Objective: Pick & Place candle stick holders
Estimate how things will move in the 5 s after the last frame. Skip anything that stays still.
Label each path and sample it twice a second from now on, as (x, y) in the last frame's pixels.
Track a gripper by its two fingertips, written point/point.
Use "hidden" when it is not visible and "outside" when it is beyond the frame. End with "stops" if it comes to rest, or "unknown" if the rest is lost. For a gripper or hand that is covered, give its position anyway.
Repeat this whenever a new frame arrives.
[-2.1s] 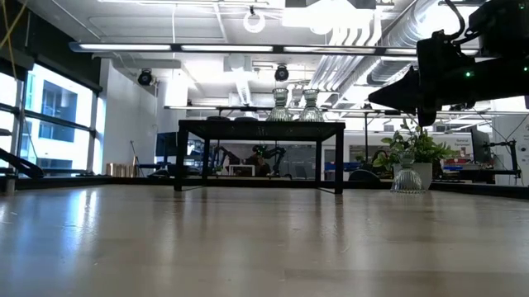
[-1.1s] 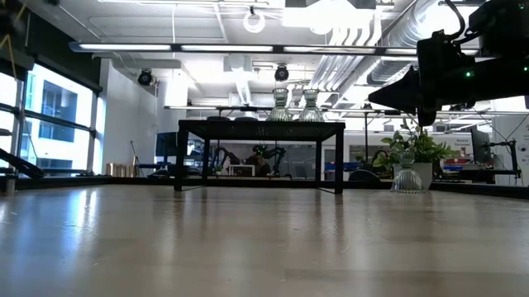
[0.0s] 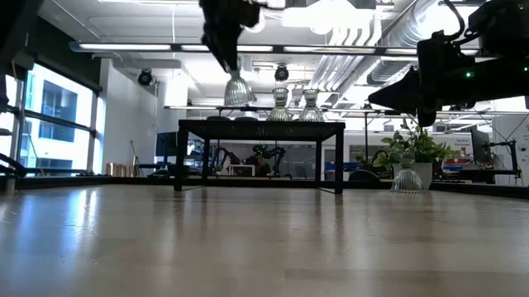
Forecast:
ribbed glass candlestick holder: (238, 83) (243, 105) (249, 106) stops
robot's left gripper: (229, 74)/(233, 72) (236, 98)/(240, 98) (243, 100)/(248, 99) (244, 100)/(249, 99) (246, 99)/(251, 99) (247, 98)/(253, 99) (252, 91)/(258, 90) (247, 55)/(250, 54) (235, 41)/(235, 40) (213, 63)/(213, 62) (211, 66)/(211, 65)
robot's right gripper: (369, 98)/(369, 98) (369, 100)/(369, 100) (369, 100)/(369, 100) (369, 100)/(369, 100) (369, 100)/(369, 100) (369, 100)/(369, 100) (369, 100)/(369, 100) (369, 101)/(369, 101) (370, 104)/(370, 104) (364, 129)/(364, 129) (415, 146)/(415, 146)

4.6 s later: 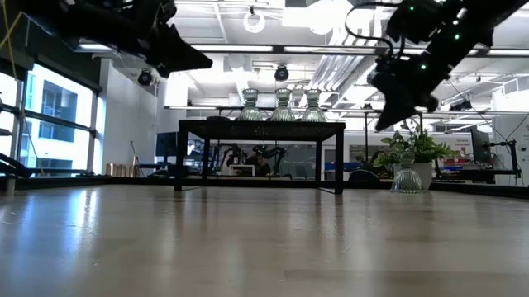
ribbed glass candlestick holder: (407, 173) (407, 173) (406, 173) (403, 173) (401, 173) (400, 173) (383, 152) (361, 125) (325, 108) (295, 128) (266, 148)
robot's left gripper: (213, 63)/(213, 63) (211, 66)/(211, 65) (211, 65)/(211, 65) (210, 68)/(210, 67) (210, 68)/(210, 67) (210, 68)/(210, 67) (210, 68)/(210, 67) (210, 69)/(209, 68) (200, 87)/(200, 86) (199, 90)/(198, 90) (197, 92)/(197, 92)
robot's right gripper: (373, 130)/(373, 130) (417, 146)/(418, 146) (400, 152)/(418, 153) (393, 157)/(406, 156) (391, 157)/(404, 157) (391, 155)/(402, 156) (392, 151)/(403, 154) (392, 123)/(397, 131) (329, 69)/(332, 80) (232, 118)/(238, 121) (227, 129)/(234, 132)

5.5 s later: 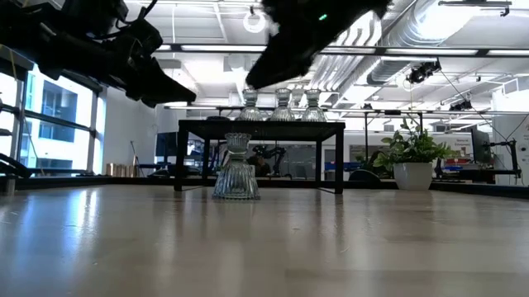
ribbed glass candlestick holder: (236, 167) (236, 167) (236, 167) (236, 167) (237, 164) (225, 125) (209, 83) (213, 97) (214, 104) stops
robot's left gripper: (195, 96)/(195, 95) (221, 83)/(221, 83) (237, 112)/(244, 103) (236, 137)/(248, 138) (242, 151)/(250, 152) (234, 113)/(238, 110) (213, 50)/(219, 47) (217, 87)/(224, 85) (217, 96)/(224, 96) stops
robot's right gripper: (242, 88)/(248, 91) (314, 89)/(314, 90) (318, 77)/(318, 77) stops

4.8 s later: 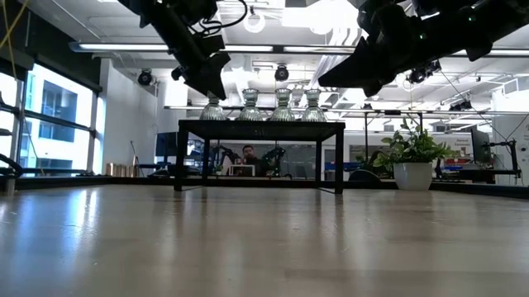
robot's left gripper: (216, 99)/(224, 99) (218, 97)/(226, 97) (219, 96)/(227, 97) (219, 102)/(227, 102) (219, 102)/(229, 102) (218, 64)/(226, 62) (200, 76)/(200, 76) (167, 73)/(167, 73) (139, 74)/(139, 74) (145, 83)/(145, 83) (144, 88)/(144, 88)
robot's right gripper: (320, 81)/(320, 81) (320, 81)/(320, 81) (320, 80)/(320, 80) (320, 80)/(320, 81) (320, 80)/(320, 80) (321, 84)/(321, 84) (352, 59)/(352, 59) (397, 67)/(397, 67) (406, 69)/(406, 69) (401, 91)/(401, 91) (401, 91)/(401, 91)

